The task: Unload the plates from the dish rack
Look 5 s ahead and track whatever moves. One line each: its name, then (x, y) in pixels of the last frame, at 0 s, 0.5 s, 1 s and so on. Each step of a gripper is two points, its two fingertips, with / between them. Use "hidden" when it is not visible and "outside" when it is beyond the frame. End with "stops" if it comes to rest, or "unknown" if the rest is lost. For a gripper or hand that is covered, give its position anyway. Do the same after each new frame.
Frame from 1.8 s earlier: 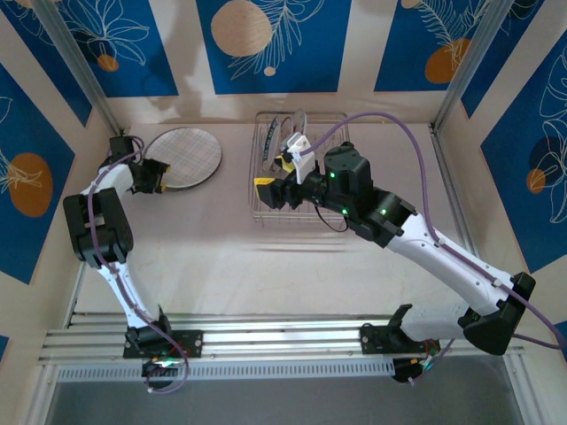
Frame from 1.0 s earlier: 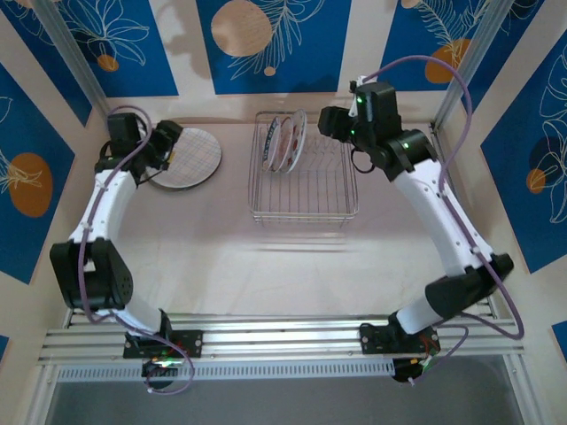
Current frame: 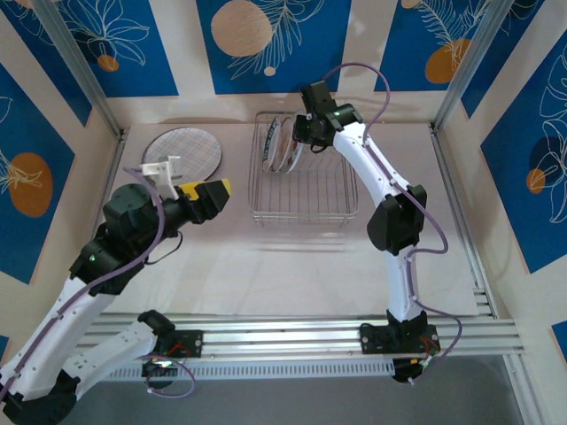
watermelon pattern plate: (295, 142) (295, 142) (295, 142) (296, 142) (297, 143) (297, 145) (304, 141) (315, 132) (343, 121) (337, 139) (330, 155)
robot's left gripper: (207, 183)/(228, 182) (196, 196)/(219, 197) (192, 201)/(214, 202) (190, 202)/(213, 203) (188, 203)/(211, 204) (188, 198)/(211, 199) (190, 192)/(212, 193) (196, 187)/(217, 187) (222, 185)/(241, 182) (265, 190)/(279, 180) (287, 193)/(296, 181)
robot's right gripper: (300, 134)/(311, 136) (298, 139)/(306, 140) (299, 140)/(305, 141) (301, 139)/(305, 140) (301, 141)/(304, 141) (302, 142)/(305, 143) (311, 136)/(314, 136) (331, 126)/(335, 126) (367, 122)/(370, 123) (379, 144)/(382, 145) (357, 160)/(359, 162)

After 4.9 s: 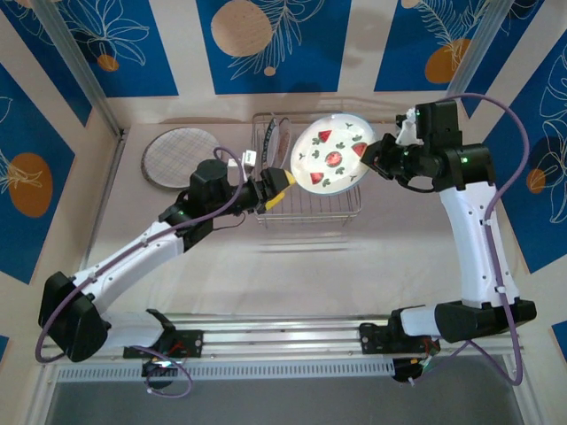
watermelon pattern plate: (333, 154) (315, 160) (312, 162) (309, 164) (307, 166) (305, 169) (300, 172) (285, 168) (257, 172) (225, 205) (207, 230)
robot's left gripper: (285, 193)/(294, 181) (290, 193)/(297, 183) (293, 193)/(296, 187) (293, 188)/(295, 186) (292, 189)/(293, 186) (291, 192)/(291, 190) (284, 196)/(285, 194) (274, 191)/(275, 189) (239, 182)/(239, 180) (200, 220)/(200, 218) (200, 252)/(201, 250)
robot's right gripper: (363, 158)/(365, 160) (347, 165)/(349, 167) (341, 173)/(343, 175) (340, 172)/(342, 174) (338, 172)/(341, 175) (333, 169)/(344, 180) (334, 168)/(349, 180) (335, 166)/(353, 177) (332, 162)/(352, 167) (297, 183)/(315, 169) (285, 188)/(302, 172)

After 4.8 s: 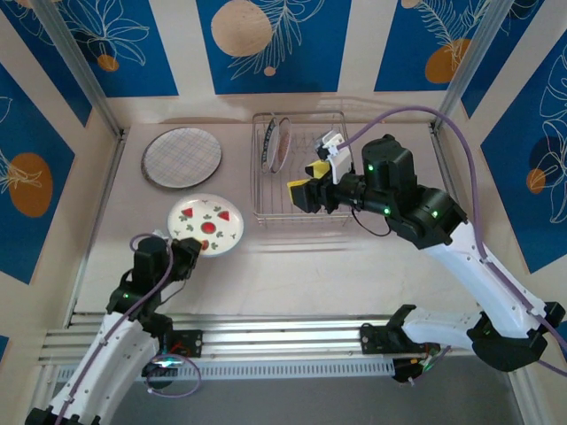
watermelon pattern plate: (206, 225) (209, 237) (211, 236) stops
orange sunburst plate: (280, 145) (280, 145) (280, 145) (280, 145) (280, 145) (280, 145) (280, 145) (279, 145) (283, 139) (288, 132) (293, 125)
robot's left gripper: (199, 244)/(200, 242) (202, 258)/(203, 255) (205, 255)/(206, 252) (205, 258)/(208, 250) (203, 264)/(208, 251) (201, 268)/(208, 252) (197, 258)/(207, 236) (192, 241)/(203, 219) (188, 226)/(200, 203) (189, 226)/(201, 203) (197, 215)/(209, 193)
robot's right gripper: (289, 186)/(307, 170) (279, 192)/(296, 176) (292, 163)/(312, 160) (289, 148)/(305, 148) (287, 139)/(300, 139) (286, 138)/(298, 138) (285, 140)/(294, 141) (284, 140)/(291, 140) (286, 141)/(289, 141) (289, 135)/(291, 135) (306, 119)/(308, 119)

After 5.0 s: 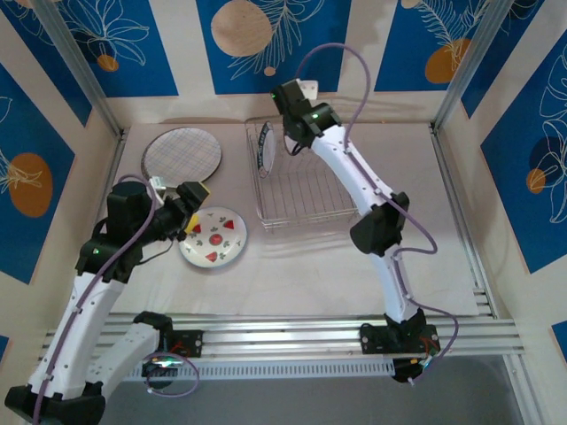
orange sunburst plate: (293, 125) (319, 132) (346, 139) (336, 149) (317, 159) (302, 168) (270, 177) (220, 202) (210, 231) (211, 241) (211, 243)
robot's left gripper: (198, 215)/(209, 192) (240, 204)/(252, 185) (276, 193)/(285, 179) (288, 190)/(295, 178) (290, 186)/(294, 180) (289, 181)/(289, 181) (254, 182)/(254, 182) (207, 220)/(208, 219) (198, 251)/(199, 250) (201, 257)/(202, 256) (202, 256)/(203, 255)
robot's right gripper: (307, 118)/(309, 118) (358, 104)/(360, 105) (381, 132)/(383, 133) (352, 160)/(353, 161) (337, 167)/(338, 168) (330, 164)/(336, 170) (322, 164)/(336, 168) (289, 179)/(304, 168) (279, 187)/(293, 172) (276, 190)/(290, 175) (274, 194)/(286, 179)

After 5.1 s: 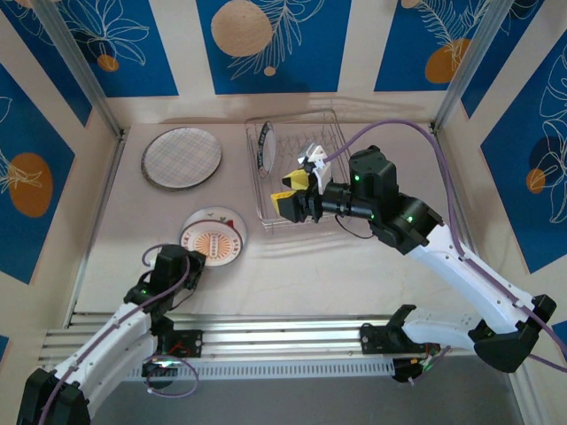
green-rimmed white plate: (267, 149) (267, 149) (267, 149) (267, 149) (267, 149) (267, 149) (267, 149) (267, 149) (267, 149) (267, 148) (271, 137)
robot's left gripper: (202, 257)/(202, 256) (204, 258)/(205, 255) (203, 264)/(206, 251) (201, 267)/(205, 249) (199, 269)/(204, 248) (199, 269)/(204, 244) (197, 271)/(203, 243) (195, 275)/(202, 245) (191, 250)/(201, 219) (188, 251)/(200, 220) (194, 237)/(211, 210)
robot's right gripper: (272, 198)/(284, 182) (266, 208)/(274, 191) (266, 208)/(275, 192) (266, 204)/(278, 190) (266, 203)/(279, 190) (270, 177)/(286, 172) (268, 149)/(286, 149) (266, 143)/(282, 144) (268, 141)/(280, 142) (275, 144)/(277, 144) (279, 135)/(281, 135)

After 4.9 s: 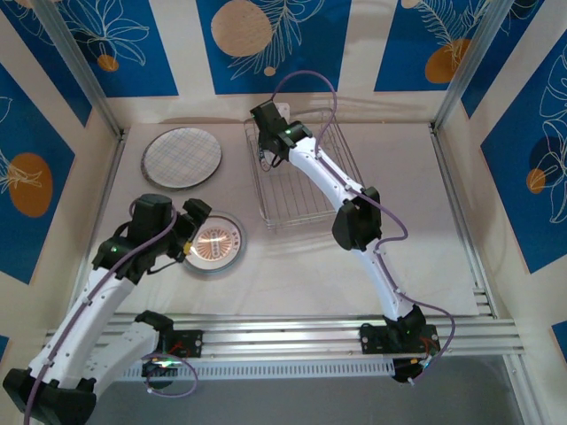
green-rimmed white plate: (268, 143) (283, 112) (286, 131) (289, 150) (290, 159) (281, 162) (241, 183) (214, 234) (213, 238) (212, 242) (212, 244)
robot's left gripper: (191, 240)/(207, 211) (210, 212)/(225, 188) (250, 181)/(259, 163) (269, 171)/(273, 161) (274, 167)/(274, 166) (267, 170)/(267, 169) (224, 194)/(224, 193) (199, 244)/(200, 242) (198, 257)/(199, 256) stops
robot's right gripper: (278, 137)/(280, 137) (298, 106)/(301, 106) (323, 122)/(325, 122) (318, 149)/(319, 150) (314, 155)/(315, 156) (320, 153)/(332, 159) (293, 182)/(306, 172) (282, 198)/(294, 181) (282, 200)/(294, 184) (279, 204)/(290, 188) (278, 205)/(289, 190)

